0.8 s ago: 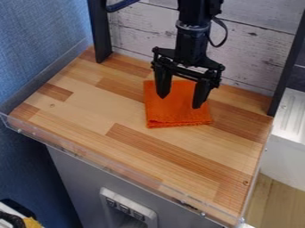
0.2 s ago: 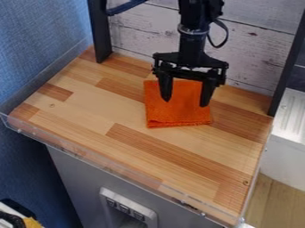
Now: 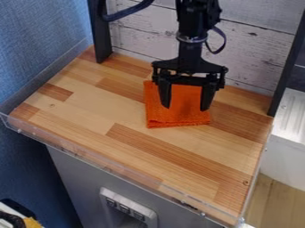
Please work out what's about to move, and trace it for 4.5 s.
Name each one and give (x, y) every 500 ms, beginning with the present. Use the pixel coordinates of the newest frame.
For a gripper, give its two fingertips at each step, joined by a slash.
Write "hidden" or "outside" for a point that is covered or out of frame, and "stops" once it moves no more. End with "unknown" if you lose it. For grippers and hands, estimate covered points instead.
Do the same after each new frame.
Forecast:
black robot gripper: (167, 108)/(203, 110) (160, 108)/(196, 107) (155, 101)/(191, 99) (150, 93)/(185, 91) (145, 86)/(179, 83) (154, 89)/(181, 87) (163, 92)/(184, 90) (171, 96)/(185, 95) (173, 105)/(183, 104) (175, 113)/(181, 113)

